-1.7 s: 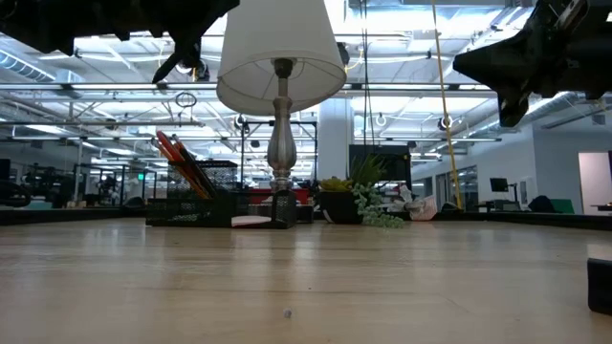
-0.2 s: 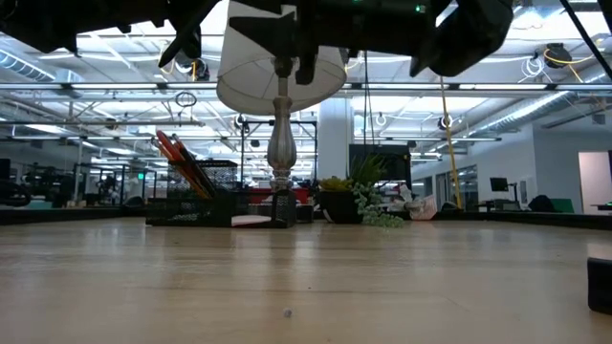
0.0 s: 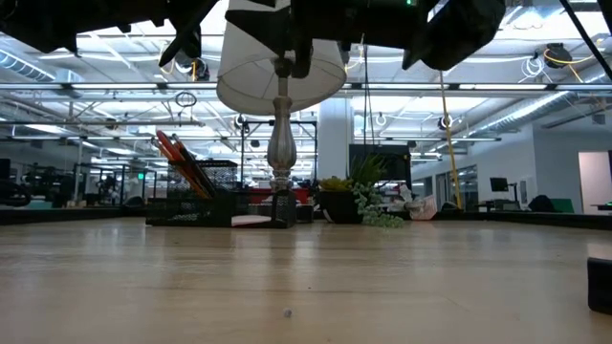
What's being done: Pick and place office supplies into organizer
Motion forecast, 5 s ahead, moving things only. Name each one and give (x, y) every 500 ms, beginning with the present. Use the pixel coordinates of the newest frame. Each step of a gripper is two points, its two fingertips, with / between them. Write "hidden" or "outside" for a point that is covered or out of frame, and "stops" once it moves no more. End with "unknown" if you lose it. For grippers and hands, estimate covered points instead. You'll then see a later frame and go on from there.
black pen: (190, 30) (190, 30) (189, 31) (202, 47) (215, 71) (214, 98) (215, 109) (219, 130) (214, 178) stops
robot's left gripper: outside outside outside (235, 16)/outside (191, 45)/(175, 6) (141, 37)/outside (125, 16)/outside (129, 18)/outside (129, 18)/outside (128, 29)/outside (142, 75)/(109, 39)
robot's right gripper: outside/(225, 18) outside/(211, 19) (198, 5)/(200, 9) (201, 24)/(203, 28) (218, 68)/(221, 70) (212, 78)/(215, 80) (209, 92)/(212, 92) (214, 120)/(219, 120) (197, 112)/(214, 112) (193, 99)/(210, 95) outside/(300, 35)

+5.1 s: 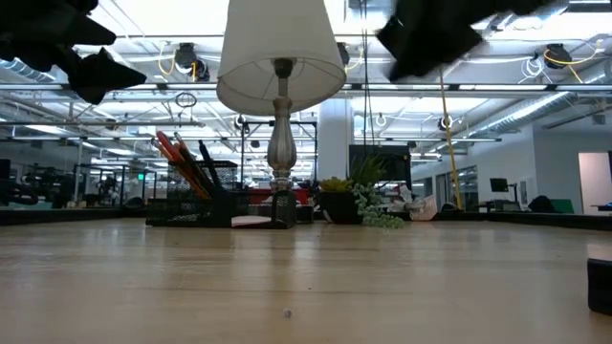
black binder clip: (606, 287) (606, 287) (606, 287) (606, 287) (606, 287) hidden (494, 274) (494, 274) (494, 274) (490, 273) (470, 268)
robot's left gripper: (143, 78)/(114, 41) (145, 75)/(120, 32) (147, 77)/(127, 35) (149, 79)/(132, 38) (149, 79)/(132, 38) (151, 79)/(135, 40) (150, 82)/(134, 44) (148, 85)/(132, 47) stops
robot's right gripper: (385, 23)/(355, 61) (586, 94)/(491, 139) outside/(512, 175) outside/(524, 175) outside/(551, 267) outside/(591, 299) (468, 229)/(416, 218) (384, 161)/(360, 169) (499, 234)/(410, 223) (499, 314)/(424, 279) (451, 288)/(414, 269)

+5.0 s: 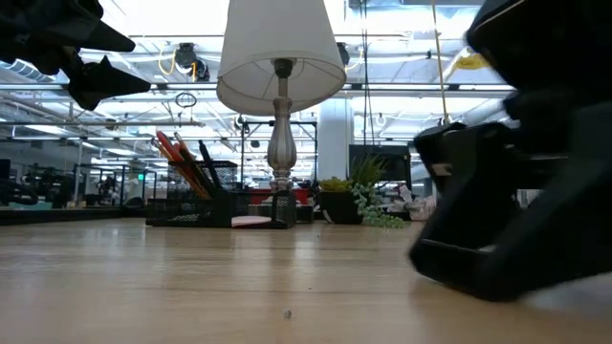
black binder clip: (470, 268) (321, 203) (186, 132) (186, 143) (186, 154) hidden hidden hidden hidden hidden hidden
robot's left gripper: (148, 86)/(133, 49) (149, 85)/(132, 49) (145, 59)/(119, 19) (119, 14)/outside (107, 6)/outside (107, 12)/outside (110, 32)/outside (113, 108)/(73, 73) (99, 141)/(52, 111) (115, 107)/(65, 85) (137, 119)/(100, 98)
robot's right gripper: (451, 288)/(414, 269) (313, 214)/(309, 207) (187, 136)/(199, 137) (166, 142)/(180, 142) (179, 150)/(192, 148) (186, 157)/(202, 154) (152, 137)/(169, 138) (173, 122)/(188, 125) (294, 122)/(300, 138) (419, 96)/(401, 117) (472, 70)/(454, 88)

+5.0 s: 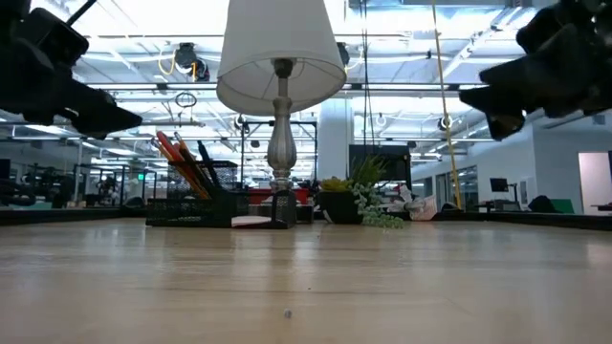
robot's left gripper: (137, 119)/(100, 98) (143, 121)/(116, 101) (140, 98)/(107, 75) (141, 97)/(111, 76) (143, 76)/(103, 53) (150, 87)/(122, 63) stops
robot's right gripper: (472, 70)/(454, 88) (480, 83)/(467, 96) (495, 74)/(481, 87) (501, 61)/(486, 76) (500, 47)/(485, 62) stops

